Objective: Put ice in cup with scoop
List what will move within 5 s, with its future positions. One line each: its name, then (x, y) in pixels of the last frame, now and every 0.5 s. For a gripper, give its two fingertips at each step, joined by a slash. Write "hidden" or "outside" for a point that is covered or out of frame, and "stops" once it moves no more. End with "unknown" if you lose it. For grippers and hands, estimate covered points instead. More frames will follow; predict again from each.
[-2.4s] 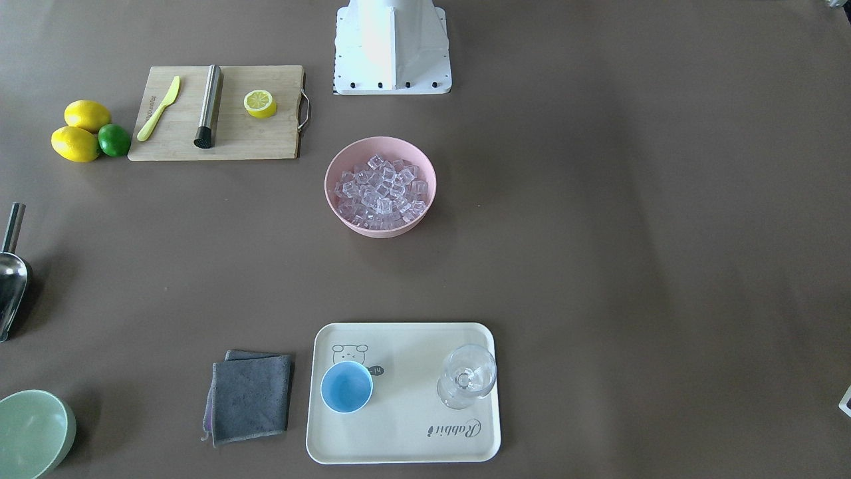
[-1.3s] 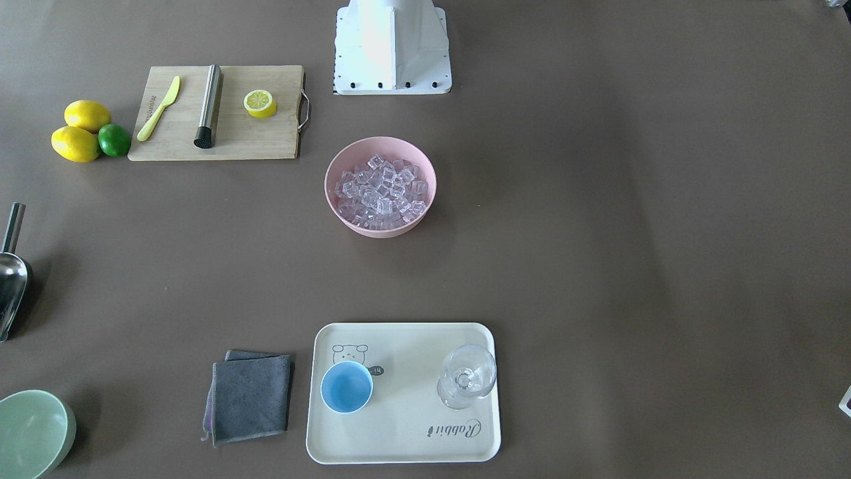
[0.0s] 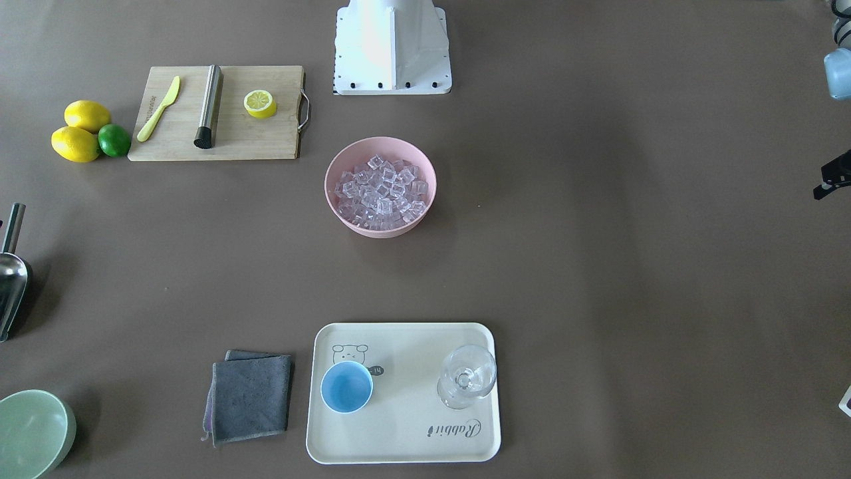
metal scoop: (8, 275) (8, 275) (8, 275) (10, 275) (12, 275) (6, 275) (37, 264) (84, 247) (133, 220) (184, 170) (230, 131)
robot's left gripper: outside/(815, 190) (786, 230)/(740, 207) (674, 237)/(636, 204) (588, 220)/(557, 183) (519, 205)/(495, 166) (465, 207)/(448, 168) (459, 214)/(448, 174) (460, 227)/(452, 188) (452, 231)/(442, 191) (434, 219)/(425, 179) (424, 210)/(416, 170)
robot's right gripper: outside (29, 233)/outside (38, 238)/outside (31, 239)/(20, 240) (14, 235)/(1, 236) outside (1, 225)/outside (91, 221)/(83, 231) (125, 163)/(122, 173) (155, 116)/(154, 127) (180, 135)/(181, 147)

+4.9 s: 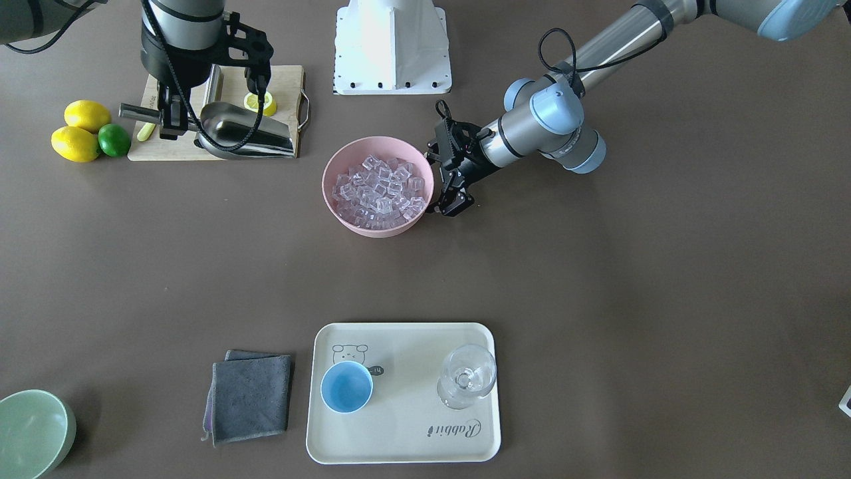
metal scoop: (226, 129) (247, 141) (269, 154) (290, 166) (301, 175) (313, 184) (323, 192) (320, 193) (318, 194) (318, 193) (326, 187)
robot's right gripper: (174, 131)/(175, 142) (208, 149)/(209, 161) (237, 154)/(239, 166) (240, 162)/(241, 173) (256, 173)/(257, 185) (267, 180)/(269, 191) (278, 185)/(278, 196) (269, 191)/(269, 201) (266, 188)/(265, 198) (284, 194)/(282, 203) (292, 185)/(289, 193)

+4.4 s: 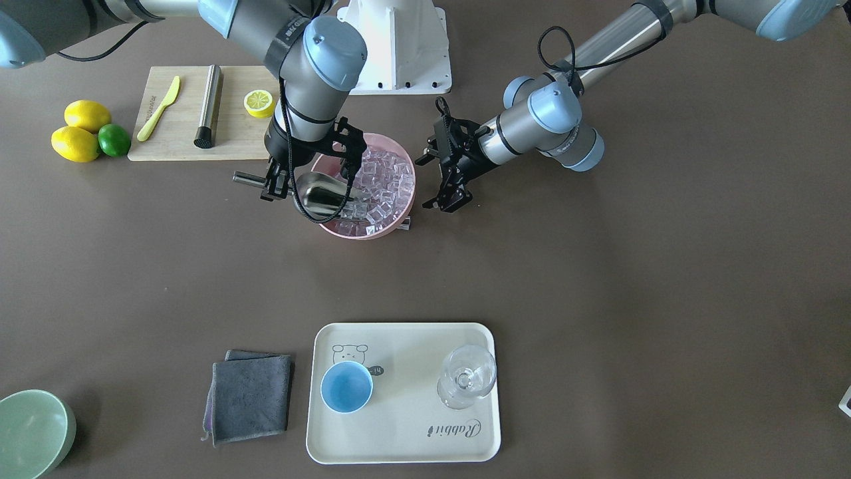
metal scoop: (316, 194) (324, 189) (331, 183) (331, 174) (330, 164) (328, 155) (302, 179) (275, 205) (249, 232) (263, 273) (275, 308)
robot's left gripper: (426, 208)/(418, 168) (427, 209)/(419, 169) (427, 208)/(419, 169) (428, 208)/(419, 168) (435, 209)/(425, 168) (464, 206)/(448, 165) (514, 208)/(488, 170) (606, 233)/(571, 199) (692, 234)/(648, 206) (778, 202)/(729, 181) outside/(823, 151)
robot's right gripper: (279, 194)/(277, 203) (293, 188)/(290, 196) (288, 179)/(285, 187) (297, 177)/(293, 185) (284, 164)/(281, 172) (290, 158)/(284, 166) (273, 165)/(267, 173) (234, 179)/(225, 187) (234, 201)/(223, 207) (246, 223)/(234, 229) (251, 245)/(238, 251)

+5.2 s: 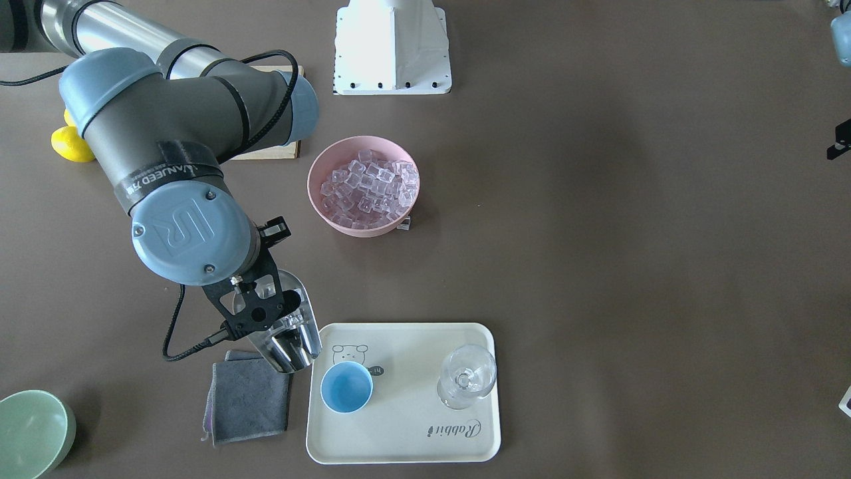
metal scoop: (279, 319) (294, 324) (304, 326) (306, 327) (309, 328) (281, 330) (217, 326) (132, 284) (47, 242) (25, 236) (21, 240)
robot's left gripper: outside/(849, 148) outside outside outside outside stops
robot's right gripper: (257, 252)/(244, 258) (269, 254)/(257, 261) (267, 252)/(255, 260) (267, 255)/(254, 263) (267, 257)/(255, 265) (251, 261)/(238, 269) (155, 253)/(139, 261) (56, 218)/(39, 222) (46, 173)/(30, 174) (42, 187)/(29, 186) (44, 195)/(31, 195)

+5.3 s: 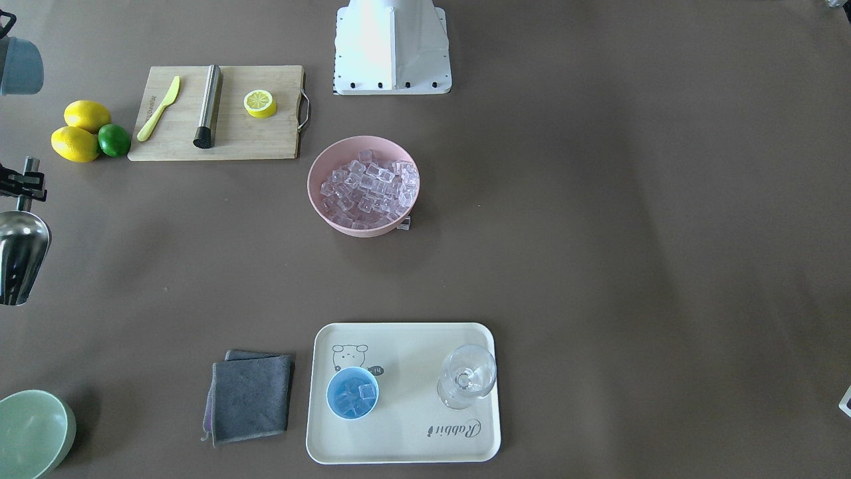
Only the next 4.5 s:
metal scoop: (19, 242) (18, 253) (18, 260) stops
robot's right gripper: (40, 204)/(28, 203) (40, 207)/(28, 207) (43, 217)/(31, 217) (55, 220)/(22, 219) (64, 223)/(12, 223) outside outside outside stops

